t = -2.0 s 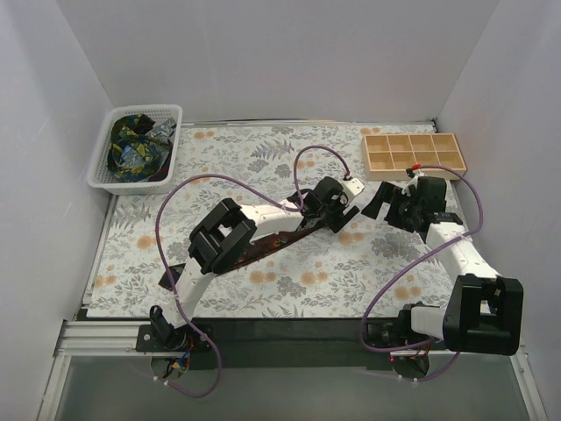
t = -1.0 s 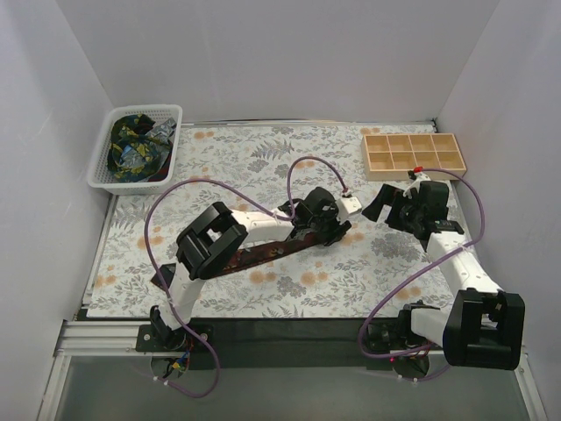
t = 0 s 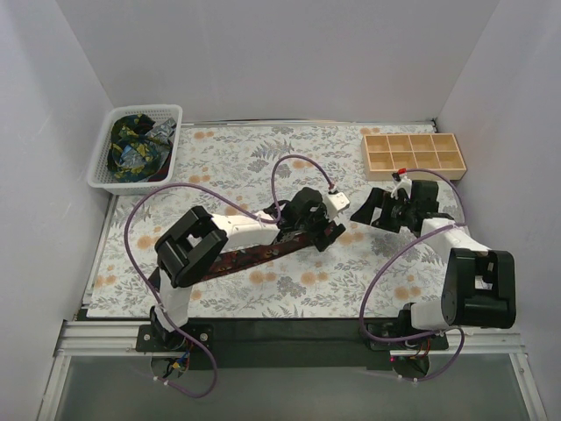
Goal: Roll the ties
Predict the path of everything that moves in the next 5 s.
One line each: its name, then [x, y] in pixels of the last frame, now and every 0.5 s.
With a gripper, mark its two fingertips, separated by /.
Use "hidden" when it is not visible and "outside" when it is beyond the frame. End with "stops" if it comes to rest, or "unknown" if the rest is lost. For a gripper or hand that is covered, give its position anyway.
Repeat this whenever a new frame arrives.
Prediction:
dark red patterned tie: [238, 261] [238, 261] [238, 261] [238, 261] [238, 261] [238, 261] [239, 260] [240, 260] [246, 256] [254, 251] [261, 246]
robot's left gripper: [321, 232]/[342, 238] [325, 234]/[341, 239] [330, 236]/[337, 238] [325, 234]/[343, 239] [319, 216]/[340, 214] [326, 220]/[330, 218] [325, 229]/[327, 228] [324, 231]/[326, 229] [324, 232]/[325, 231] [324, 232]/[329, 228] [299, 228]/[313, 214]
robot's right gripper: [353, 217]/[370, 223] [348, 219]/[364, 224] [339, 223]/[353, 227] [336, 221]/[348, 225] [337, 219]/[350, 223] [337, 218]/[348, 221] [332, 221]/[342, 224] [327, 225]/[334, 227] [325, 229]/[330, 231] [328, 231]/[328, 231] [347, 218]/[348, 218]

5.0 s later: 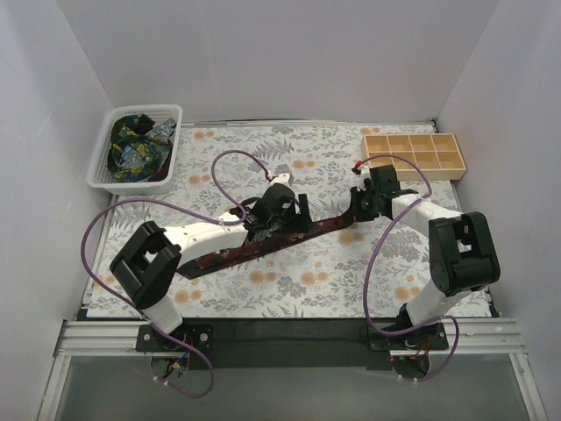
dark red patterned tie: [261, 246] [261, 245] [254, 247] [251, 248] stops
robot's left gripper: [299, 228]/[313, 214] [272, 238]/[285, 224] [263, 241]/[274, 228] [263, 242]/[273, 229] [264, 243]/[275, 230] [262, 244]/[279, 226] [277, 226]/[301, 214] [310, 220]/[335, 220] [320, 225]/[332, 227] [325, 232]/[332, 233] [316, 230]/[339, 234]
robot's right gripper: [347, 218]/[348, 218] [349, 215]/[350, 215] [334, 218]/[335, 218] [324, 224]/[328, 220] [315, 228]/[323, 220] [306, 228]/[318, 217] [315, 205]/[340, 194] [348, 210]/[372, 213] [346, 210]/[368, 214] [341, 215]/[361, 218] [340, 216]/[358, 220]

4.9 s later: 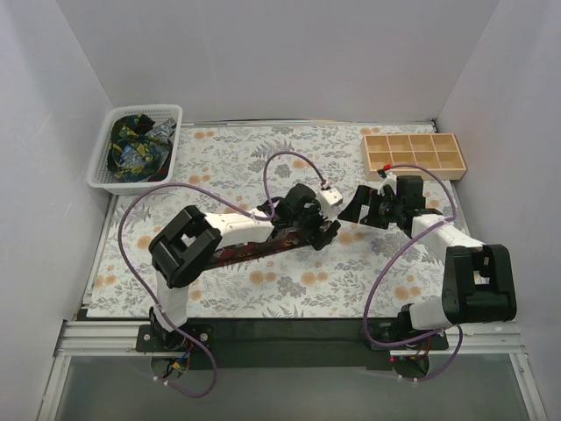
dark red patterned tie: [250, 251] [250, 251] [250, 251] [250, 251] [251, 250] [254, 249] [272, 239] [281, 233] [278, 235] stops
robot's left gripper: [316, 232]/[339, 236] [317, 221]/[331, 214] [317, 232]/[324, 226] [315, 233]/[319, 230] [314, 234]/[318, 231] [315, 235]/[318, 232] [306, 237]/[319, 224] [263, 228]/[278, 213] [243, 232]/[260, 218] [241, 230]/[254, 218] [240, 231]/[252, 219]
robot's right gripper: [340, 216]/[358, 220] [336, 219]/[350, 225] [332, 221]/[344, 226] [327, 223]/[337, 227] [319, 227]/[327, 229] [321, 230]/[324, 231] [332, 222]/[333, 222] [346, 211]/[347, 210] [341, 214]/[342, 213] [337, 217]/[338, 217] [342, 215]/[342, 215]

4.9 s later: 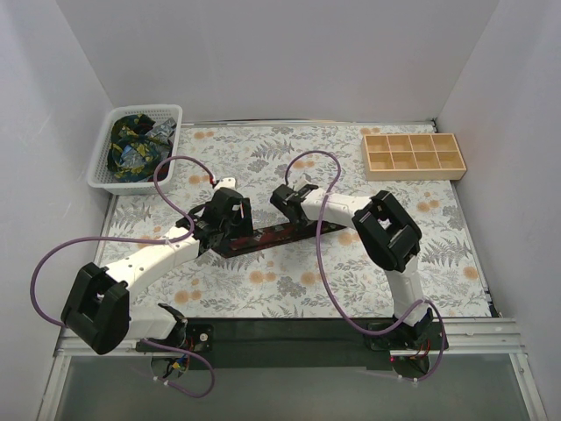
robot's left gripper: [240, 231]/[252, 219] [241, 231]/[253, 219] [241, 231]/[253, 219] [242, 231]/[254, 219] [241, 232]/[255, 218] [254, 228]/[276, 212] [304, 216]/[328, 217] [315, 224]/[336, 233] [320, 229]/[331, 235] [322, 234]/[333, 240] [313, 220]/[337, 220]
robot's right gripper: [342, 215]/[342, 215] [334, 221]/[335, 220] [329, 225]/[331, 223] [318, 229]/[326, 223] [307, 226]/[320, 218] [306, 207]/[334, 197] [352, 212]/[380, 215] [351, 217]/[377, 220] [351, 219]/[377, 222] [348, 219]/[372, 223] [351, 208]/[373, 214]

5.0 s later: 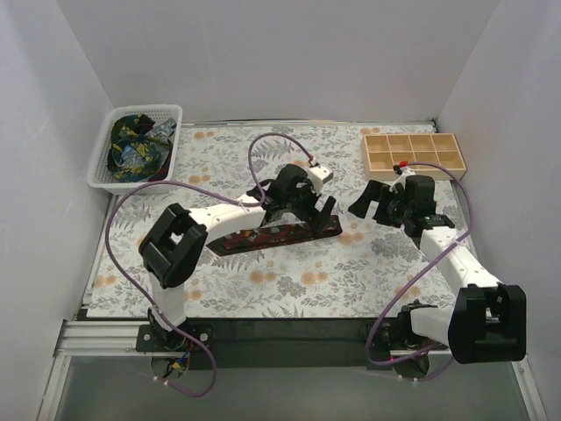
dark red patterned tie: [274, 236] [274, 236] [275, 236] [278, 236] [284, 234] [299, 222] [299, 222] [299, 223] [300, 226] stops
robot's left gripper: [314, 217]/[338, 215] [319, 223]/[330, 214] [324, 224]/[327, 222] [323, 226]/[325, 225] [325, 227]/[326, 226] [314, 229]/[324, 215] [286, 214]/[294, 207] [281, 221]/[286, 216] [275, 233]/[281, 228] [256, 226]/[273, 208] [247, 233]/[263, 215]
robot's right gripper: [351, 208]/[372, 214] [341, 210]/[358, 215] [335, 221]/[349, 226] [330, 222]/[340, 226] [330, 229]/[331, 229] [346, 214]/[349, 214] [350, 213]/[353, 213] [351, 212]/[353, 212] [350, 209]/[352, 209] [348, 208]/[351, 207] [332, 218]/[340, 212]

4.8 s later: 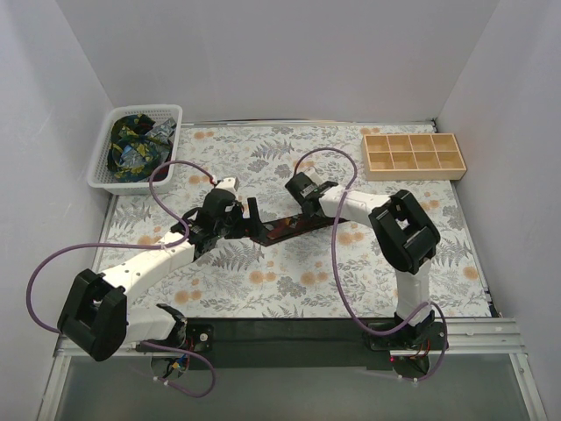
dark red patterned tie: [296, 227] [295, 226] [294, 225] [294, 225] [293, 225] [288, 224] [288, 223] [288, 224] [288, 224] [287, 235] [287, 249]
robot's left gripper: [246, 233]/[263, 215] [248, 233]/[265, 215] [263, 225]/[278, 205] [314, 214]/[332, 198] [317, 219]/[327, 210] [311, 218]/[320, 209] [304, 209]/[327, 197] [318, 204]/[342, 208] [322, 213]/[335, 217] [325, 230]/[332, 232] [316, 240]/[338, 246]
robot's right gripper: [339, 212]/[342, 210] [326, 219]/[341, 209] [322, 205]/[343, 195] [355, 207]/[377, 209] [345, 205]/[361, 209] [338, 213]/[352, 216] [342, 200]/[359, 201] [352, 211]/[374, 217] [356, 223]/[378, 230] [355, 224]/[377, 230] [351, 226]/[372, 231]

